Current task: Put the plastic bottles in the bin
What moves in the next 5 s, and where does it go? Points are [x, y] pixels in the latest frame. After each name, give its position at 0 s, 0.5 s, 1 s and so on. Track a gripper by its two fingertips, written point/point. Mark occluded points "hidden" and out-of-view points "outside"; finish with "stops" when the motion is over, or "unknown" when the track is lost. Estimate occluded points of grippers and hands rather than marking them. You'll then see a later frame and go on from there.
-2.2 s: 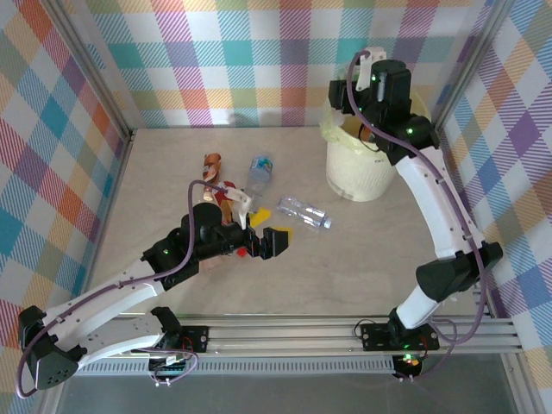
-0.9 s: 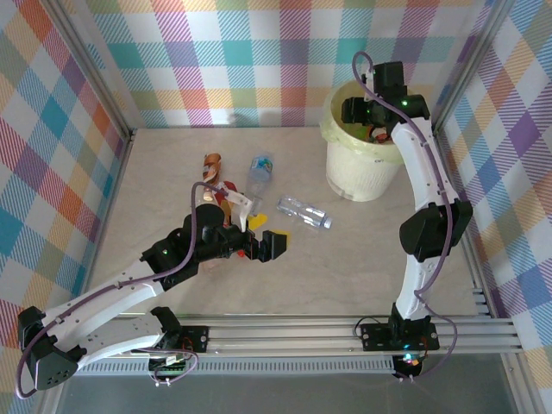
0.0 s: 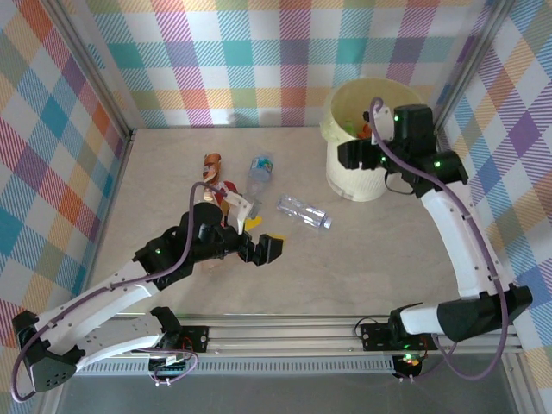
clear bottle with white cap: [304, 212] [304, 212] [304, 212] [304, 212] [303, 214] [301, 212] [297, 195] [297, 163] [323, 117] [356, 111] [376, 111]
robot's left gripper: [262, 218]/[284, 239] [258, 219]/[281, 240] [256, 224]/[278, 244] [259, 225]/[282, 244] [260, 226]/[283, 244] [261, 227]/[284, 245] [262, 220]/[285, 237] [262, 208]/[285, 222] [267, 206]/[289, 219] [271, 208]/[291, 223] [274, 209]/[294, 226]
robot's right gripper: [342, 145]/[366, 140] [308, 191]/[328, 182] [299, 208]/[317, 196] [299, 215]/[317, 201] [295, 221]/[311, 206] [296, 219]/[308, 209] [290, 200]/[303, 191] [288, 171]/[303, 163] [314, 121]/[333, 116] [363, 86]/[385, 87] [372, 98]/[393, 100]

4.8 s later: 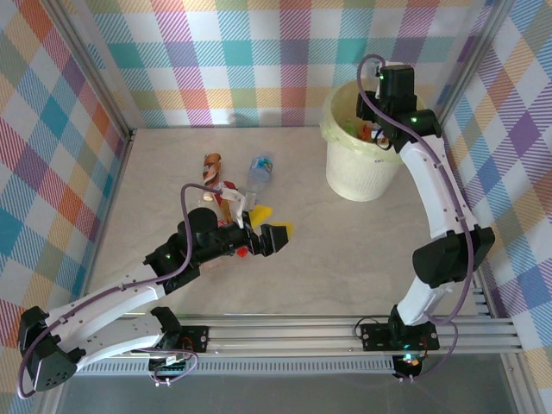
clear bottle with white cap: [375, 108] [378, 115] [373, 129] [368, 131] stops
water bottle with blue label: [258, 179] [258, 179] [258, 179] [258, 179] [258, 179] [258, 179] [258, 179] [258, 179] [260, 180] [271, 187] [294, 201]
robot's left gripper: [272, 209]/[292, 225] [279, 202]/[301, 219] [277, 203]/[300, 220] [268, 198]/[295, 216] [260, 195]/[289, 209] [248, 186]/[277, 193] [245, 176]/[271, 180] [247, 176]/[270, 181] [250, 181]/[266, 184] [260, 182]/[277, 182] [285, 206]/[299, 208]
robot's right gripper: [370, 95]/[391, 97] [374, 105]/[395, 108] [374, 116]/[399, 122] [373, 114]/[400, 119] [357, 128]/[383, 128] [329, 165]/[350, 161] [323, 203]/[341, 195] [328, 218]/[347, 210] [329, 218]/[347, 211] [327, 204]/[345, 206] [314, 186]/[331, 193]

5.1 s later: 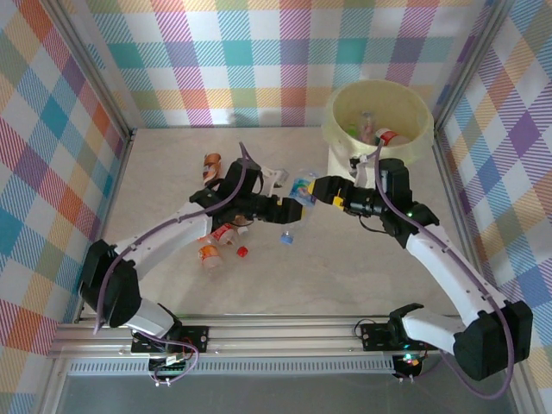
water bottle with blue label: [298, 204] [308, 206] [316, 200] [342, 162] [361, 112] [368, 107] [361, 111] [352, 116] stops
robot's left gripper: [291, 210]/[304, 213] [302, 215]/[315, 220] [299, 213]/[320, 222] [277, 196]/[301, 208] [241, 204]/[269, 218] [232, 210]/[261, 222] [225, 211]/[256, 222] [213, 215]/[246, 223] [205, 211]/[235, 207] [214, 202]/[242, 197] [219, 205]/[245, 201]
robot's right gripper: [311, 184]/[328, 192] [306, 181]/[319, 189] [309, 182]/[318, 188] [338, 141]/[354, 141] [359, 88]/[383, 89] [371, 70]/[395, 73] [346, 102]/[368, 103] [340, 108]/[368, 109] [345, 120]/[377, 118] [335, 174]/[360, 171] [333, 187]/[357, 184]

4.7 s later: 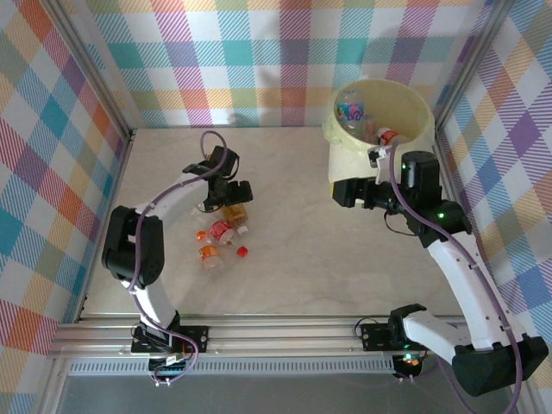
red and gold tea bottle: [232, 206] [234, 207] [242, 199] [253, 194] [265, 197] [277, 200] [283, 200] [292, 192] [315, 166] [346, 130] [376, 95]
robot's left gripper: [219, 202]/[246, 197] [220, 206]/[246, 202] [230, 201]/[250, 197] [253, 198]/[270, 190] [269, 197]/[285, 186] [274, 202]/[289, 191] [275, 203]/[291, 191] [261, 185]/[280, 169] [238, 169]/[260, 174] [243, 184]/[263, 198] [244, 194]/[264, 206]
robot's right gripper: [334, 181]/[358, 178] [333, 189]/[356, 186] [327, 197]/[347, 197] [300, 208]/[317, 210] [276, 212]/[295, 216] [273, 209]/[290, 212] [275, 208]/[289, 211] [285, 204]/[299, 205] [307, 174]/[325, 169] [342, 123]/[364, 119] [367, 105]/[389, 104]

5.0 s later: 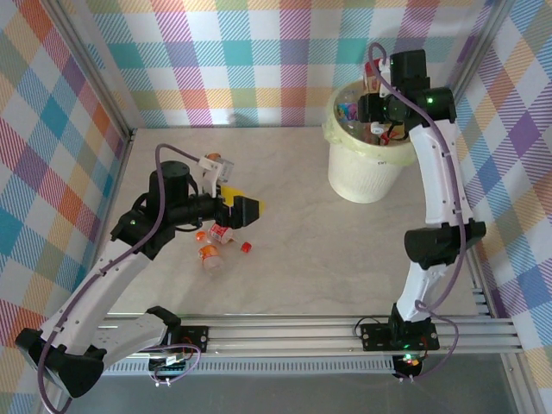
red and gold tea bottle: [376, 95] [379, 112] [381, 120] stops
brown coffee bottle: [211, 174] [211, 174] [211, 174] [211, 174] [211, 174] [211, 174] [214, 174] [218, 173] [247, 166] [285, 178] [308, 189]
robot's left gripper: [244, 194]/[264, 206] [240, 194]/[262, 205] [231, 190]/[257, 197] [200, 184]/[228, 179] [197, 177]/[222, 175] [200, 192]/[220, 191] [203, 193]/[219, 192] [210, 195]/[219, 194] [242, 184]/[251, 184] [285, 206]/[292, 206] [309, 219]/[316, 220]
robot's right gripper: [367, 105]/[389, 104] [367, 118]/[393, 118] [364, 116]/[393, 116] [356, 133]/[385, 132] [330, 188]/[346, 184] [324, 207]/[340, 203] [324, 204]/[340, 204] [324, 202]/[341, 205] [321, 197]/[337, 207] [306, 186]/[318, 194] [301, 178]/[312, 184]

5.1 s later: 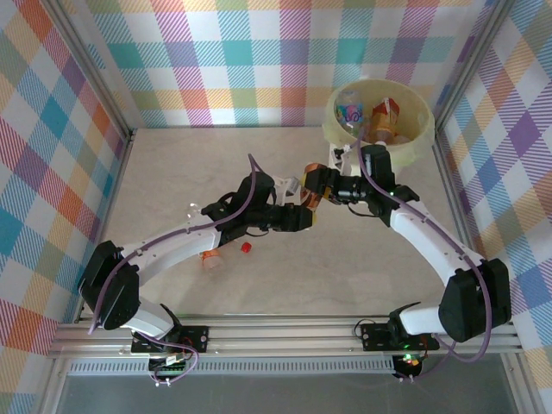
brown coffee bottle: [311, 191] [334, 155] [356, 120] [371, 103] [372, 113] [373, 119] stops
robot's left gripper: [310, 220]/[317, 220] [305, 215]/[325, 218] [297, 208]/[314, 220] [286, 211]/[304, 226] [247, 213]/[272, 228] [236, 217]/[264, 230] [227, 216]/[258, 225] [199, 220]/[230, 212] [195, 230]/[222, 217] [197, 225]/[219, 212] [209, 212]/[222, 204]
robot's right gripper: [302, 179]/[312, 184] [307, 171]/[317, 174] [341, 108]/[357, 110] [369, 75]/[388, 78] [370, 87]/[388, 88] [366, 90]/[393, 92] [365, 94]/[396, 97] [335, 141]/[366, 137] [319, 200]/[343, 193] [321, 206]/[344, 200] [320, 205]/[343, 201]

